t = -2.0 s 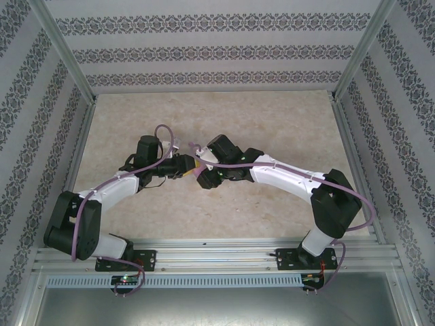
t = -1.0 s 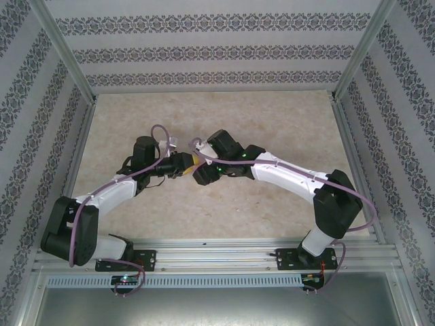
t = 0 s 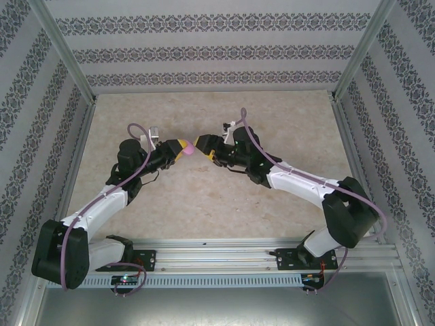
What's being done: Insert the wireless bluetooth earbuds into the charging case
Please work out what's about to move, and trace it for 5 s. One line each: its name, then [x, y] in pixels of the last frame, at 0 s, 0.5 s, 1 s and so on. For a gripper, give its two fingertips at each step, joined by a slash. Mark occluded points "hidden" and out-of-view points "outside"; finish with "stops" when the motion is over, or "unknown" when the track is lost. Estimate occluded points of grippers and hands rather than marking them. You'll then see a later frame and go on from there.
pink earbud charging case: [187, 147] [185, 145] [183, 143] [186, 145] [197, 142] [196, 150] [194, 159] stops
robot's left gripper: [184, 146]/[185, 144] [184, 143]/[184, 141] [181, 142]/[181, 139] [183, 143]/[185, 139] [175, 139]/[180, 150] [180, 150]/[185, 168] [193, 158]/[196, 173] [194, 156]/[196, 167] stops
robot's right gripper: [195, 144]/[202, 151] [187, 143]/[191, 149] [185, 143]/[186, 146] [188, 143]/[190, 146] [201, 142]/[204, 145] [203, 154]/[205, 156] [198, 159]/[200, 161] [198, 159]/[200, 161] [197, 159]/[199, 161] [197, 158]/[199, 160] [200, 157]/[207, 159]

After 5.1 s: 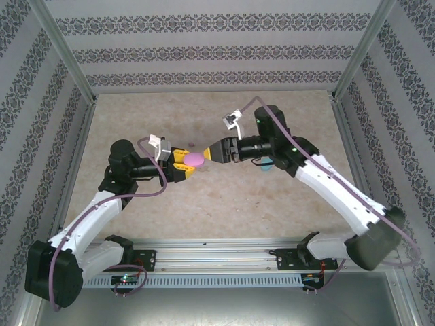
pink earbud charging case: [194, 160] [192, 166] [191, 165] [190, 164] [190, 163] [190, 162] [189, 160] [188, 161] [186, 160] stops
robot's left gripper: [194, 159]/[194, 166] [193, 166]/[192, 173] [192, 167]/[191, 173] [191, 166]/[191, 172] [191, 167]/[190, 173] [191, 167]/[190, 173] [191, 164]/[191, 170] [189, 164]/[189, 170] [187, 163]/[187, 168] [187, 164]/[186, 169] [185, 166]/[184, 171]
robot's right gripper: [204, 155]/[212, 154] [198, 175]/[206, 161] [195, 172]/[200, 164] [196, 166]/[199, 163] [193, 155]/[198, 150] [190, 156]/[196, 152] [187, 160]/[194, 154] [189, 160]/[198, 154] [189, 157]/[198, 150] [186, 156]/[192, 151] [185, 157]/[186, 156]

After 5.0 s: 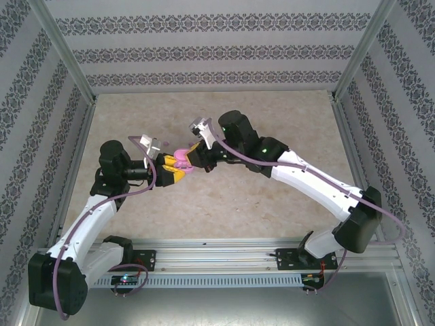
pink earbud charging case: [184, 161] [180, 167] [180, 167] [180, 167] [179, 169] stops
robot's left gripper: [185, 166]/[184, 171] [182, 162]/[182, 176] [181, 164]/[181, 177] [181, 165]/[181, 178] [180, 166]/[179, 180] [180, 168]/[180, 183] [180, 170]/[180, 179] [180, 169]/[180, 176] [179, 173]/[179, 180] [179, 170]/[178, 183] [178, 167]/[178, 184]
robot's right gripper: [185, 157]/[186, 156] [182, 162]/[182, 160] [183, 161]/[184, 159] [182, 161]/[183, 159] [181, 164]/[182, 162] [180, 165]/[181, 163] [178, 169]/[182, 161] [179, 169]/[186, 158] [178, 165]/[179, 162] stops

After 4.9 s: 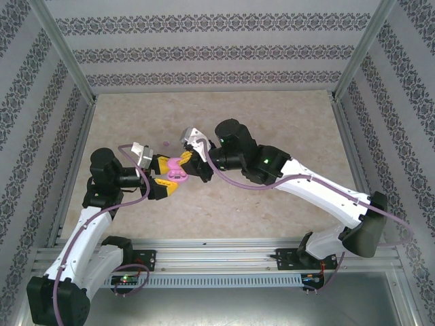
pink earbud charging case: [177, 170] [178, 169] [178, 168] [178, 165] [174, 157] [168, 151] [163, 152] [162, 156] [162, 156] stops
robot's left gripper: [179, 167]/[178, 184] [178, 164]/[177, 182] [177, 169]/[177, 178] [177, 168]/[177, 176] [172, 161]/[173, 167] [166, 155]/[169, 161] [161, 157]/[165, 163] [159, 161]/[164, 166] [160, 162]/[164, 167] [159, 159]/[164, 164] [159, 158]/[164, 163]
robot's right gripper: [178, 164]/[179, 162] [179, 163]/[180, 161] [179, 162]/[180, 160] [177, 165]/[182, 153] [186, 149]/[195, 140] [198, 139]/[209, 138] [169, 135]/[178, 134] [158, 143]/[167, 141] stops

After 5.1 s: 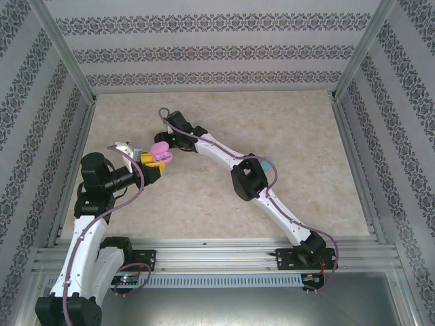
pink earbud charging case: [161, 153] [161, 153] [160, 154] [160, 154] [159, 156] [160, 160] [160, 161] [160, 162] [160, 162] [161, 165] [161, 166]
robot's left gripper: [159, 158]/[164, 163] [160, 158]/[164, 164] [159, 159]/[163, 164] [158, 159]/[163, 164] [157, 160]/[161, 166] [157, 161]/[161, 167] [157, 161]/[161, 167] [157, 162]/[161, 167] [157, 163]/[161, 168] [158, 165]/[162, 171] [159, 167]/[162, 172]
robot's right gripper: [158, 142]/[168, 141] [157, 143]/[163, 143] [153, 150]/[157, 149] [156, 156]/[158, 155] [153, 162]/[161, 158] [144, 158]/[155, 151] [145, 161]/[156, 154] [147, 162]/[155, 157] [152, 163]/[157, 159] [182, 169]/[187, 166] [186, 170]/[196, 166]

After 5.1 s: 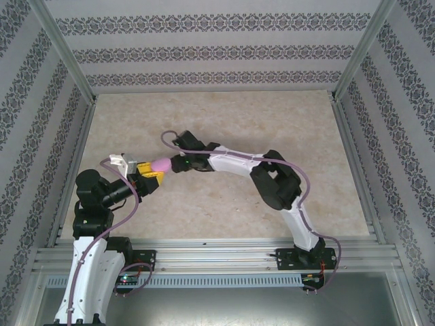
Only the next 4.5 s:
pink earbud charging case: [161, 166] [160, 165] [160, 165] [160, 165] [160, 165] [161, 165] [165, 164] [167, 163] stops
robot's left gripper: [159, 167]/[162, 171] [158, 166]/[161, 170] [158, 166]/[161, 170] [157, 167]/[161, 171] [157, 167]/[161, 171] [158, 166]/[161, 171] [163, 165]/[166, 170] [169, 164]/[171, 168] stops
robot's right gripper: [175, 165]/[185, 161] [155, 158]/[166, 154] [150, 161]/[161, 155] [154, 163]/[159, 159] [160, 165]/[164, 163] [189, 171]/[194, 169] [206, 177]/[216, 175] [194, 174]/[199, 172] [177, 170]/[182, 167] [175, 161]/[181, 158]

